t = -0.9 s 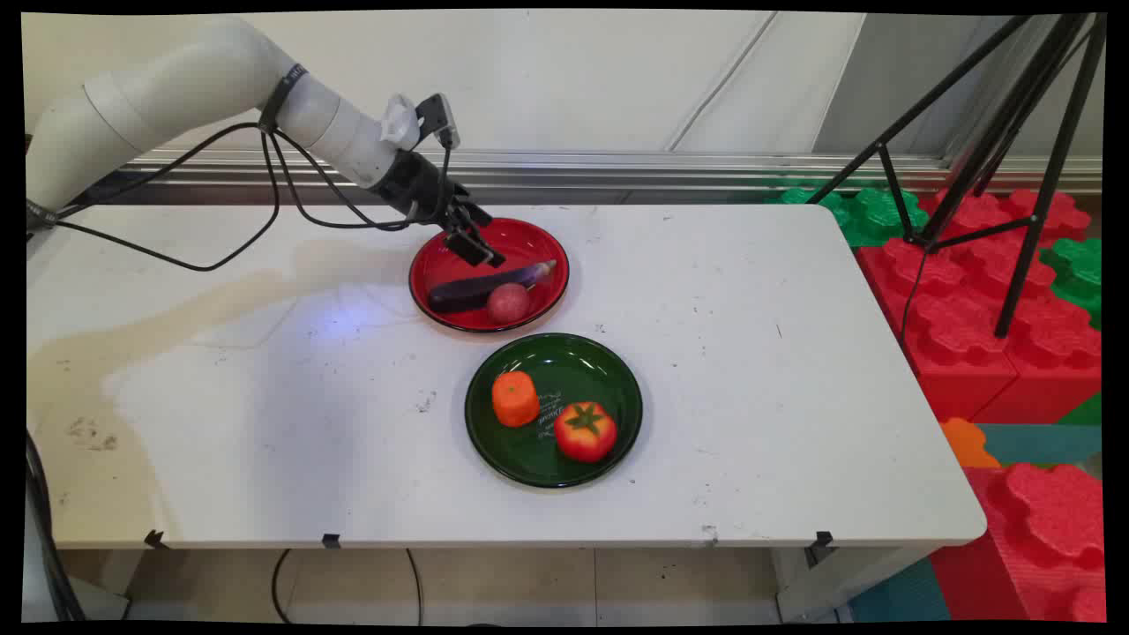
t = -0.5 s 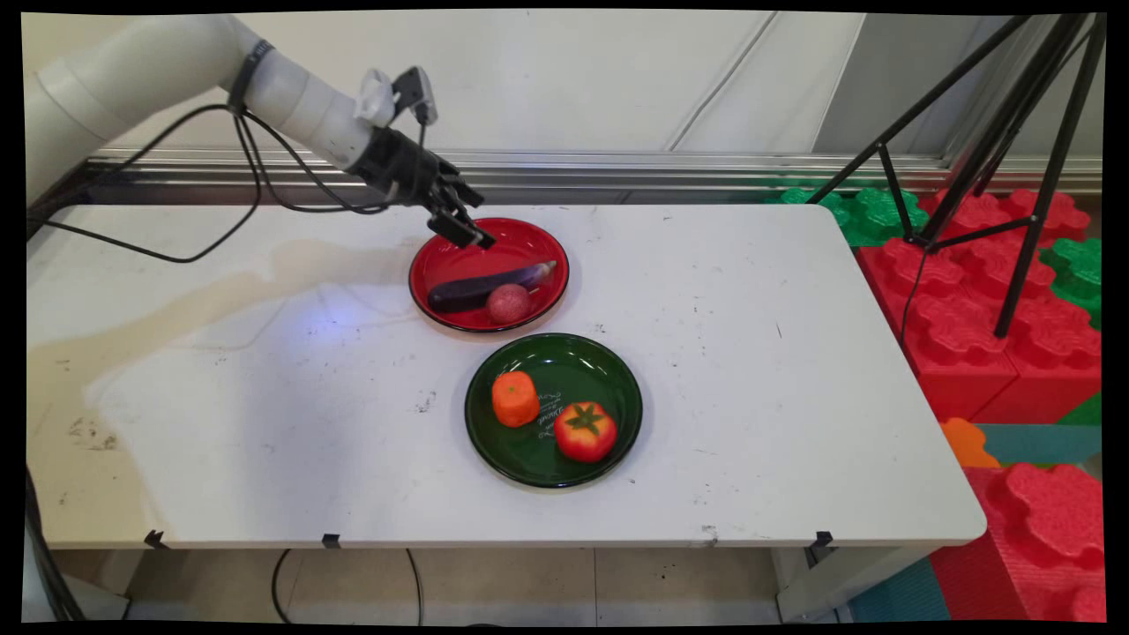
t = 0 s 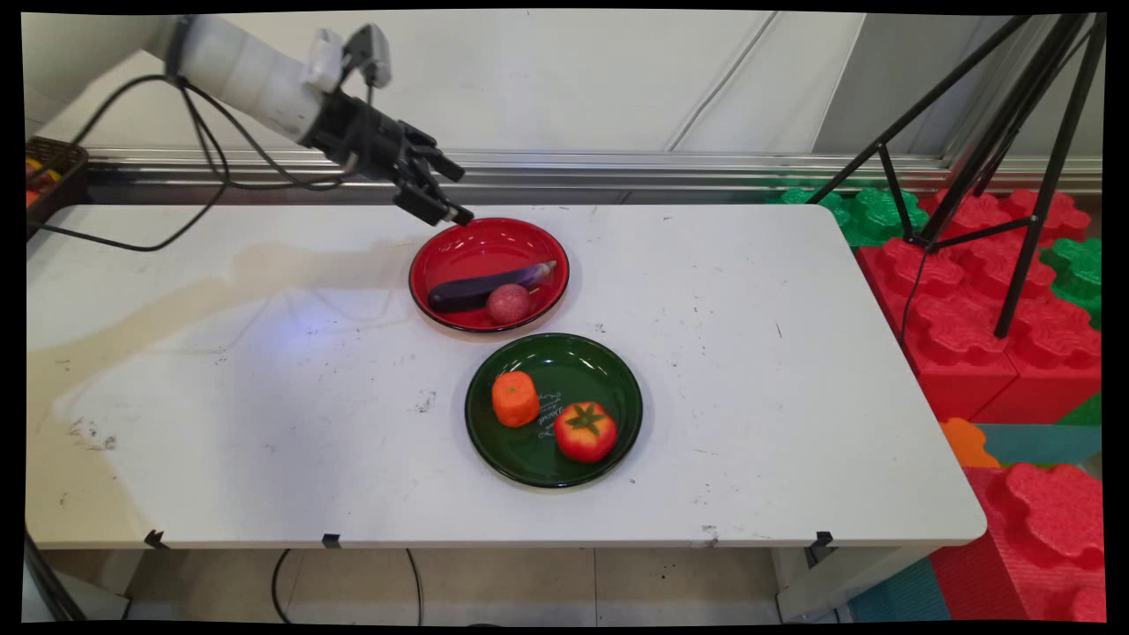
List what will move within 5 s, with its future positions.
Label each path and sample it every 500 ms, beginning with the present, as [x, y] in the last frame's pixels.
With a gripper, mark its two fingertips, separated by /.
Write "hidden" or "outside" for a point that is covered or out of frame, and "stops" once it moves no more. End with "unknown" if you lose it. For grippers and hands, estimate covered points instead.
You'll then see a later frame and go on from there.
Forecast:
robot gripper: [471, 220]/[462, 175] [426, 192]/[423, 145] [398, 182]/[398, 133] [371, 173]/[374, 122] [398, 218]/[403, 164] [429, 267]/[436, 209] [454, 313]/[464, 252] [464, 350]/[476, 289] [474, 386]/[489, 326] [485, 406]/[499, 350] [496, 406]/[505, 358]

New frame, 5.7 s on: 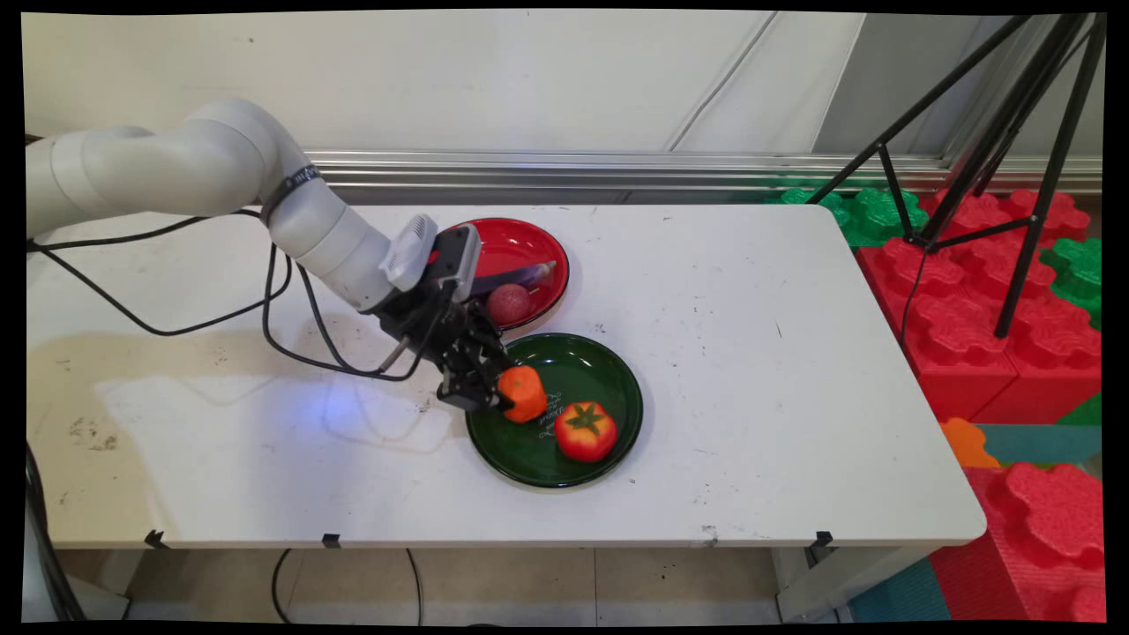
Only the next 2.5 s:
orange carrot piece: [520, 393] [518, 360] [484, 340] [434, 327] [385, 314] [368, 339]
robot gripper: [510, 406]/[513, 369] [505, 374]/[508, 337] [469, 355]/[473, 317] [418, 342]/[424, 303] [367, 330]/[374, 289] [354, 353]/[361, 314]

